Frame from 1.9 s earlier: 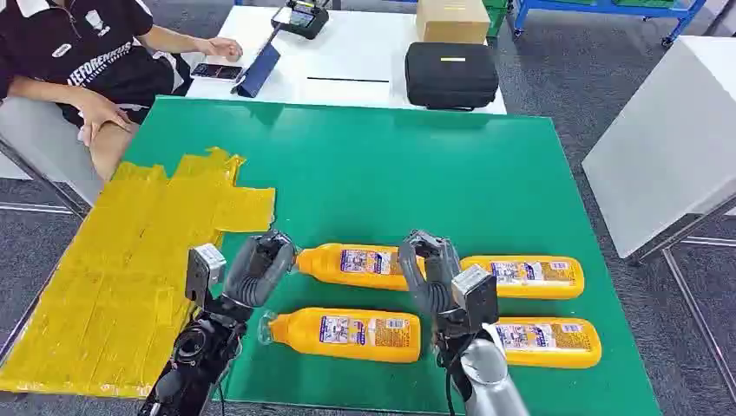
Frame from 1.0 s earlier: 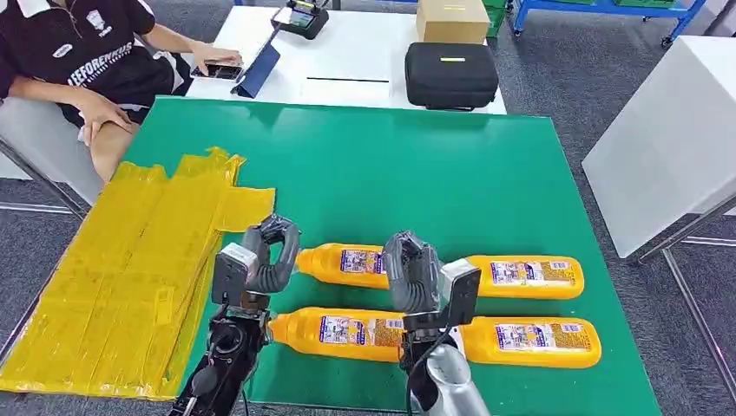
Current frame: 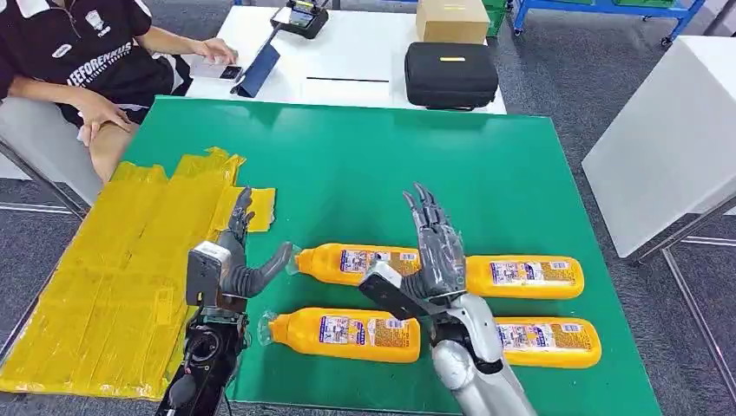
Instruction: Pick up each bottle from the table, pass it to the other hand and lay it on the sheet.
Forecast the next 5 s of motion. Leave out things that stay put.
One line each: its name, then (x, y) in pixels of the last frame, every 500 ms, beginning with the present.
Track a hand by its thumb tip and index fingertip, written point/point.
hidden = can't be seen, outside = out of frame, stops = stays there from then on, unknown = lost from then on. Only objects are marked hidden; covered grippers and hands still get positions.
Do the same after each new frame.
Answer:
orange bottle: (362, 265) (362, 265) (362, 265) (363, 264) (366, 255) (371, 250) (378, 235) (392, 200) (382, 196) (371, 192) (364, 191)
left robot hand: (289, 245)/(252, 193) (284, 239)/(246, 190) (279, 239)/(244, 192) (278, 240)/(241, 195) (271, 242)/(233, 199) (267, 242)/(229, 200) (267, 244)/(230, 202) (275, 245)/(243, 201) (297, 237)/(283, 194) (319, 230)/(323, 188) (326, 223)/(339, 191)
right robot hand: (374, 267)/(405, 193) (359, 279)/(379, 213) (362, 290)/(369, 230) (370, 289)/(379, 235) (378, 284)/(391, 235) (387, 282)/(398, 236) (397, 274)/(409, 229) (412, 250)/(426, 206) (403, 248)/(417, 203) (395, 246)/(407, 199) (388, 245)/(400, 197)
human hand on the right: (212, 61)/(228, 63) (210, 61)/(228, 63) (208, 62)/(229, 63) (211, 62)/(229, 65) (211, 64)/(230, 67) (202, 60)/(228, 65) (197, 67)/(228, 63) (212, 65)/(229, 64) stops

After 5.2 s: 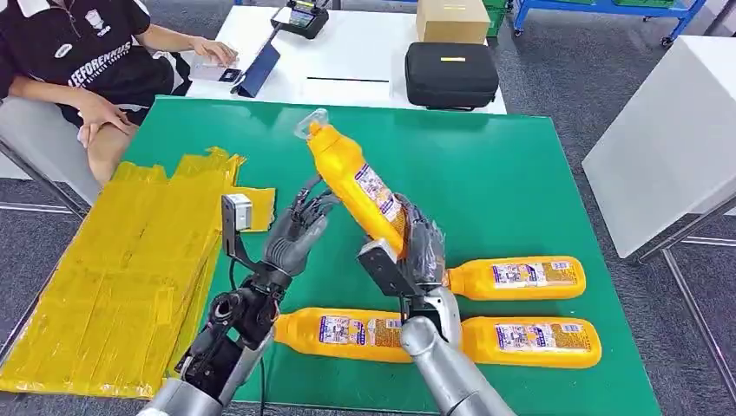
orange bottle: (362, 191) (326, 204) (298, 217) (294, 217) (292, 215) (285, 212) (257, 210) (229, 208) (218, 215) (212, 225) (208, 234)
left robot hand: (324, 221)/(338, 195) (315, 215)/(314, 181) (308, 217)/(306, 182) (305, 216)/(304, 183) (305, 211)/(304, 184) (300, 210)/(297, 184) (275, 218)/(265, 181) (250, 227)/(232, 178) (239, 238)/(222, 184) (231, 250)/(217, 193) (226, 260)/(214, 202)
right robot hand: (386, 246)/(398, 197) (356, 259)/(366, 207) (332, 270)/(339, 217) (328, 273)/(337, 216) (324, 275)/(339, 211) (325, 273)/(349, 204) (348, 256)/(389, 185) (370, 238)/(430, 166) (373, 235)/(435, 161) (371, 237)/(432, 159) (366, 241)/(423, 160)

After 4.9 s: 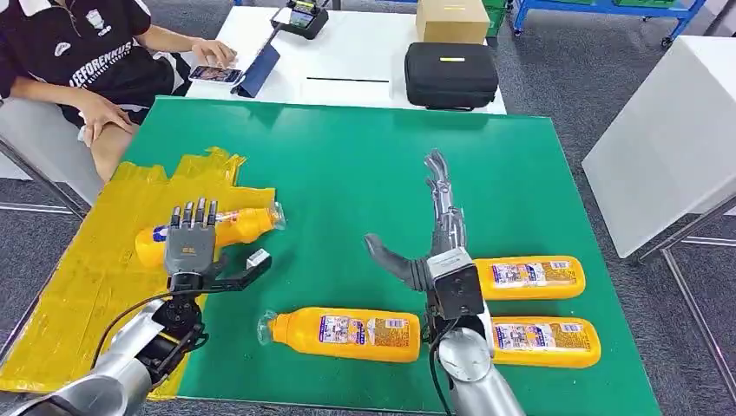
orange bottle: (207, 232) (213, 239) (217, 239) (217, 239) (218, 238) (218, 237) (219, 229) (225, 188) (243, 133) (260, 123) (260, 122)
orange bottle: (344, 333) (344, 333) (344, 333) (344, 333) (345, 328) (346, 319) (347, 311) (348, 311) (353, 306) stops
left robot hand: (224, 260)/(214, 200) (235, 261)/(214, 213) (235, 209)/(215, 174) (216, 203)/(196, 168) (206, 199)/(187, 165) (204, 198)/(186, 165) (201, 198)/(184, 166) (201, 198)/(184, 167) (201, 199)/(185, 170) stops
right robot hand: (369, 238)/(429, 157) (353, 252)/(401, 169) (325, 311)/(332, 225) (327, 313)/(328, 240) (331, 324)/(321, 259) (337, 341)/(310, 280) (342, 355)/(302, 298) (342, 353)/(305, 295) (346, 344)/(320, 284) (355, 336)/(334, 273) (368, 333)/(347, 269)
human hand on the left: (128, 117)/(131, 131) (128, 117)/(131, 131) (128, 117)/(131, 131) (136, 90)/(143, 103) (146, 105)/(152, 124) (158, 149)/(157, 176) (171, 181)/(162, 214) (187, 158)/(174, 189) (205, 118)/(205, 151) (222, 109)/(226, 137) (221, 108)/(228, 135)

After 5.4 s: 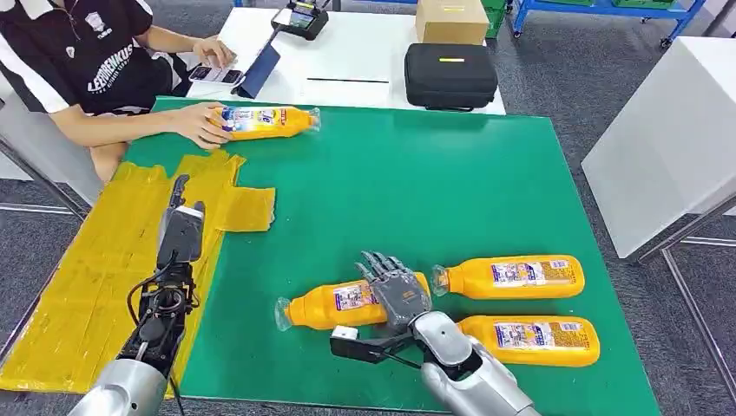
orange bottle: (260, 122) (229, 99) (199, 76) (218, 80) stops
orange bottle: (357, 302) (360, 299) (363, 295) (363, 295) (368, 279) (384, 213) (361, 215) (338, 218) (319, 220) (318, 223) (320, 228)
left robot hand: (201, 203)/(186, 176) (204, 205)/(189, 177) (206, 206)/(191, 178) (207, 205)/(192, 178) (214, 207)/(198, 177) (238, 218)/(221, 175) (273, 227)/(257, 172) (307, 236)/(293, 169) (335, 243)/(323, 169) (335, 242)/(328, 181) (339, 246)/(333, 192)
right robot hand: (377, 330)/(358, 265) (382, 327)/(365, 269) (388, 324)/(371, 274) (388, 324)/(373, 274) (388, 311)/(381, 260) (388, 259)/(408, 207) (368, 263)/(386, 210) (348, 266)/(365, 212) (332, 269)/(348, 214) (329, 272)/(347, 218) (329, 278)/(353, 220)
human hand on the left: (221, 107)/(230, 134) (217, 103)/(231, 125) (214, 99)/(231, 116) (218, 107)/(232, 117) (214, 101)/(228, 113) (196, 83)/(202, 100) (195, 86)/(201, 101) stops

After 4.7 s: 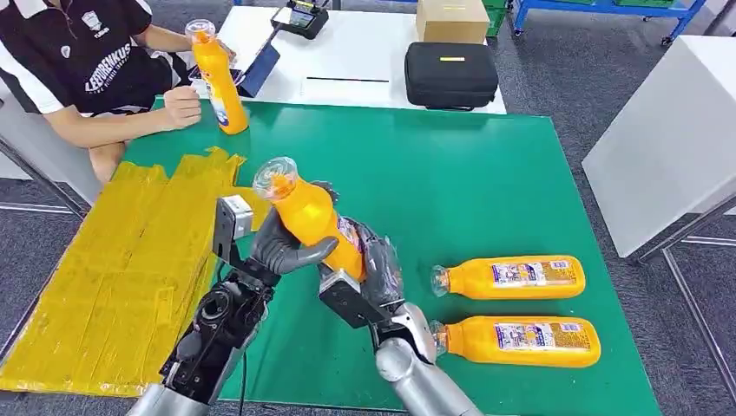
orange bottle: (317, 224) (322, 231) (297, 218) (226, 175) (176, 183) (132, 203) (157, 221) (182, 238) (197, 222) (201, 226) (205, 230)
left robot hand: (336, 241)/(330, 186) (341, 248)/(335, 195) (319, 236)/(304, 185) (256, 192)/(219, 144) (217, 195)/(186, 148) (184, 209)/(164, 163) (196, 230)/(192, 189) (208, 252)/(220, 215) (214, 247)/(220, 205) (239, 241)/(232, 185) (262, 231)/(245, 163)
right robot hand: (328, 274)/(346, 219) (330, 281)/(357, 220) (346, 279)/(388, 214) (383, 260)/(449, 199) (394, 253)/(463, 191) (397, 249)/(466, 185) (394, 250)/(462, 184) (392, 251)/(458, 184) (393, 252)/(458, 185) (397, 251)/(462, 185) (401, 251)/(465, 185)
human hand on the left: (193, 90)/(200, 103) (193, 90)/(200, 103) (193, 90)/(200, 103) (193, 90)/(200, 103) (193, 90)/(200, 104) (192, 91)/(199, 105) (193, 91)/(200, 105) (193, 91)/(200, 105) (193, 91)/(200, 105) (187, 140)/(181, 159) (183, 183)/(164, 206)

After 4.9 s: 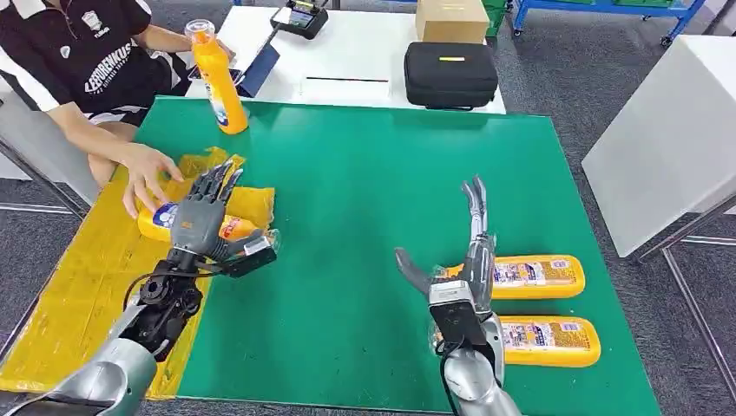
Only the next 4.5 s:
orange bottle: (205, 230) (208, 223) (229, 194) (250, 190) (242, 183) (232, 168) (193, 147) (197, 108) (211, 106) (216, 104)
orange bottle: (513, 278) (513, 278) (513, 278) (513, 278) (513, 278) (512, 276) (508, 270) (504, 265) (501, 253) (489, 235)
left robot hand: (260, 236)/(243, 169) (265, 220)/(253, 146) (261, 237)/(260, 146) (282, 238)/(263, 147) (281, 227)/(252, 148) (281, 223)/(250, 150) (282, 223)/(250, 153) (284, 221)/(251, 154) (283, 221)/(249, 156) (279, 223)/(246, 161)
right robot hand: (399, 251)/(465, 185) (412, 255)/(462, 187) (446, 270)/(456, 199) (490, 271)/(491, 201) (520, 282)/(527, 214) (533, 292)/(533, 230) (533, 288)/(531, 228) (527, 282)/(521, 230) (521, 273)/(518, 231) (506, 261)/(507, 218)
human hand on the left: (182, 179)/(166, 203) (184, 182)/(163, 201) (179, 137)/(180, 153) (221, 125)/(217, 142) (221, 138)/(216, 158) (219, 144)/(214, 167) (207, 124)/(221, 156) (207, 124)/(229, 145) (212, 119)/(234, 137) (208, 114)/(233, 132)

